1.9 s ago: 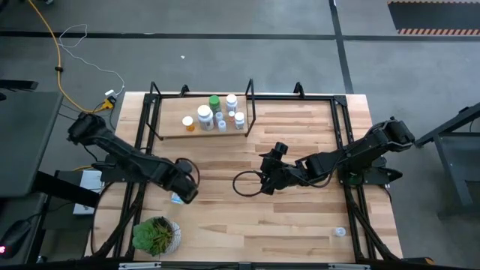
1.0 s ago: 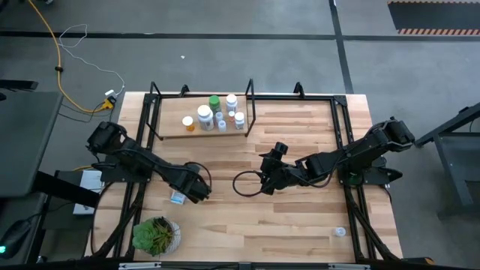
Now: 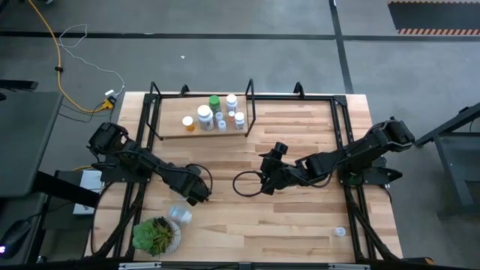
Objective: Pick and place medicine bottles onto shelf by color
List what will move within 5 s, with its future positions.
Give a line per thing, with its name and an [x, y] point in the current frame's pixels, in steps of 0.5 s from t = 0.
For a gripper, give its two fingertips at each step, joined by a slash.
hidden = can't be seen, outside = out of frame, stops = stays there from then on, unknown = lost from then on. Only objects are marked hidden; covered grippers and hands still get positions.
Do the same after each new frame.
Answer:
white bottle with blue label: [181, 214] [198, 199] [198, 200] [198, 199] [198, 198] [199, 197] [200, 192] [201, 174] [205, 168] [211, 167] [216, 166]
robot's left gripper: [181, 183]/[185, 187] [187, 165]/[190, 169] [187, 185]/[193, 198] [187, 193]/[191, 208] [190, 193]/[193, 208] [191, 192]/[195, 206] [192, 192]/[195, 202] [196, 169]/[199, 177] [198, 164]/[201, 172] [207, 167]/[209, 175] [215, 165]/[217, 173]
robot's right gripper: [254, 170]/[259, 156] [254, 170]/[258, 156] [253, 170]/[258, 156] [253, 170]/[258, 156] [253, 170]/[258, 156] [253, 170]/[258, 156] [253, 170]/[258, 156] [239, 173]/[245, 160] [215, 169]/[218, 159] [215, 169]/[220, 160] [216, 171]/[221, 163]

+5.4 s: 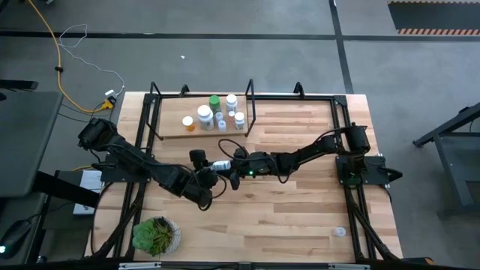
white bottle with blue label: [219, 166] [231, 168] [232, 159] [229, 156] [227, 160] [228, 166] [228, 170] [228, 172] [228, 175] [229, 176] [232, 173]
robot's left gripper: [214, 164]/[216, 174] [199, 157]/[204, 168] [215, 172]/[216, 184] [219, 158]/[217, 171] [230, 168]/[229, 181] [226, 171]/[225, 185] [227, 166]/[226, 180] [227, 163]/[227, 178] [222, 162]/[222, 177] stops
robot's right gripper: [217, 170]/[220, 165] [227, 171]/[229, 164] [231, 164]/[232, 156] [228, 160]/[228, 150] [224, 167]/[225, 157] [226, 174]/[226, 164] [226, 180]/[225, 170] [224, 182]/[224, 172] [225, 182]/[226, 172] [227, 185]/[226, 174] [230, 180]/[229, 169]

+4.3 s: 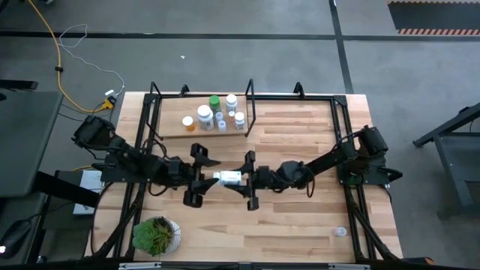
white bottle with blue label: [227, 178] [231, 174] [232, 171] [231, 170] [231, 169] [220, 159] [202, 142] [190, 121] [184, 106] [180, 110] [178, 116]
robot's left gripper: [220, 162]/[219, 177] [223, 163]/[221, 177] [225, 161]/[223, 176] [227, 159]/[226, 175] [227, 159]/[226, 170] [224, 149]/[226, 159] [206, 130]/[212, 138] [189, 114]/[196, 119] [178, 98]/[186, 101] [177, 104]/[184, 105] [174, 110]/[182, 111]
robot's right gripper: [225, 185]/[225, 175] [228, 178]/[229, 168] [230, 177]/[229, 166] [229, 178]/[229, 167] [229, 177]/[229, 166] [227, 174]/[229, 158] [255, 162]/[261, 146] [271, 144]/[282, 133] [281, 131]/[292, 122] [275, 134]/[285, 126] [274, 134]/[284, 127]

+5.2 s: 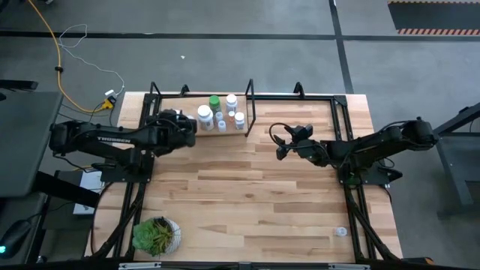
robot's left gripper: [173, 109]/[181, 110] [177, 114]/[184, 114] [178, 116]/[186, 116] [177, 116]/[187, 116] [171, 109]/[184, 110] [201, 138]/[205, 151] [195, 152]/[195, 168] [196, 148]/[197, 163] stops
robot's right gripper: [274, 135]/[284, 128] [273, 135]/[283, 128] [273, 135]/[283, 128] [273, 135]/[283, 127] [273, 135]/[283, 127] [268, 141]/[276, 132] [262, 162]/[265, 150] [289, 174]/[297, 163] [328, 221]/[342, 214] [334, 234]/[348, 226] [339, 236]/[351, 227]

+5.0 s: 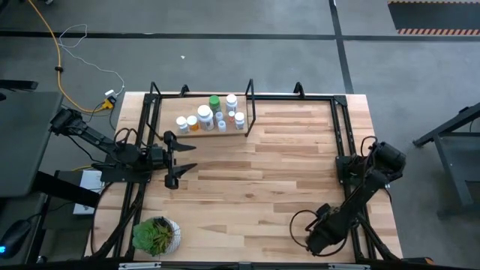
robot's right gripper: [339, 236]/[351, 227] [339, 233]/[352, 225] [336, 233]/[348, 225] [334, 235]/[347, 227] [332, 238]/[345, 230] [332, 239]/[344, 231] [334, 241]/[347, 234] [321, 238]/[334, 232] [319, 240]/[331, 233] stops

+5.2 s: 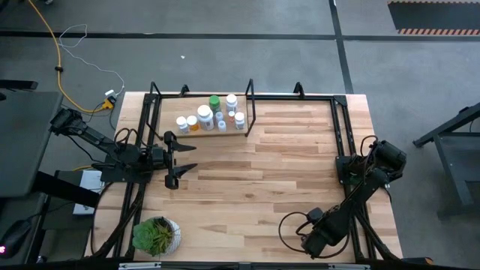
robot's right gripper: [321, 242]/[332, 236] [323, 240]/[329, 236] [294, 240]/[299, 236] [253, 205]/[256, 199] [238, 154]/[240, 147] [235, 136]/[236, 129] [232, 134]/[233, 128] stops

